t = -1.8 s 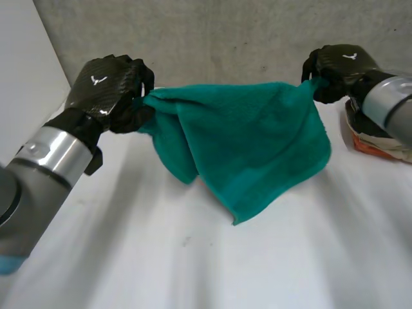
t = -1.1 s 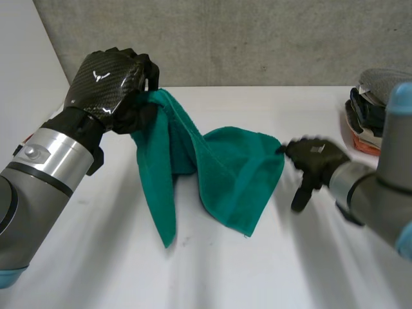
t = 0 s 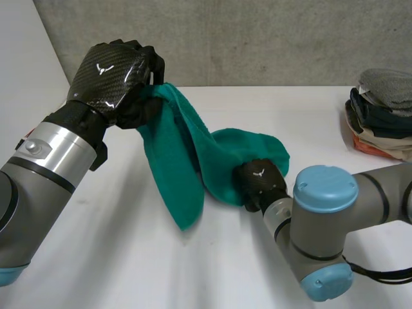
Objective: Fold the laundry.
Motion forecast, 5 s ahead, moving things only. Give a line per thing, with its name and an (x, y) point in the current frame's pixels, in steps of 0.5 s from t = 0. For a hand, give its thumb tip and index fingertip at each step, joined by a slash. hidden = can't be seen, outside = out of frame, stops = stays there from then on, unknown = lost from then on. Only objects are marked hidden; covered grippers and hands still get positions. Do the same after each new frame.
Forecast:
green towel: (207, 158) (214, 99) (221, 41) (219, 74) (214, 131) (214, 152) (218, 154) (223, 151) (220, 84) (214, 95) (210, 148)
left robot hand: (160, 103)/(158, 86) outside outside outside (115, 172)/(126, 127) (113, 193)/(121, 161) (108, 194)/(112, 178) (85, 157)/(87, 144) outside (107, 148)/(112, 136) (94, 179)/(107, 143)
right robot hand: (247, 205)/(237, 187) outside outside outside (326, 158)/(319, 142) (335, 153)/(328, 135) (352, 137)/(344, 121) (383, 123)/(371, 106) outside (324, 140)/(317, 124) (320, 159)/(311, 139)

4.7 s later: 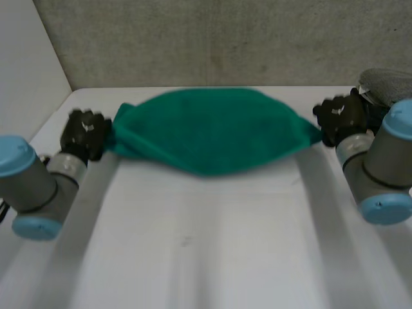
green towel: (212, 131) (207, 154) (197, 160) (198, 163) (199, 161) (201, 159) (205, 163) (214, 201) (210, 180) (212, 181) (234, 185)
left robot hand: (107, 148)/(112, 136) (92, 187)/(106, 144) (100, 184)/(109, 147) (101, 216)/(113, 179) (97, 203)/(107, 175) (94, 190)/(100, 170) (82, 185)/(90, 166) (85, 196)/(97, 174) (95, 173)/(105, 147) (95, 173)/(110, 118) (101, 188)/(117, 133)
right robot hand: (324, 140)/(317, 124) (319, 165)/(309, 144) (320, 165)/(310, 144) (322, 165)/(312, 145) (322, 167)/(312, 146) (321, 168)/(312, 147) (333, 180)/(320, 160) (354, 181)/(339, 160) (327, 145)/(317, 123) (339, 173)/(321, 131) (367, 181)/(354, 162)

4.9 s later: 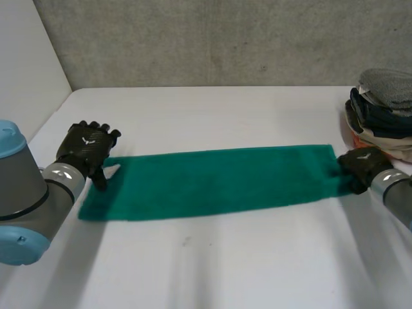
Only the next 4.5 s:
green towel: (218, 182) (277, 192) (245, 192) (222, 192) (216, 195) (213, 200) (208, 200) (203, 201) (200, 192) (233, 126)
left robot hand: (103, 189)/(119, 134) (98, 187)/(115, 129) (114, 186)/(134, 127) (124, 186)/(146, 127) (160, 181)/(179, 118) (215, 169)/(233, 103) (219, 171)/(248, 105) (223, 173)/(263, 108) (220, 175)/(263, 115) (205, 138)/(245, 68)
right robot hand: (353, 189)/(339, 167) (396, 166)/(385, 150) (330, 207)/(312, 176) (246, 226)/(229, 194) (215, 206)/(201, 168) (258, 196)/(238, 135) (241, 221)/(216, 164) (225, 245)/(194, 192) (214, 218)/(194, 180) (239, 129)/(225, 98)

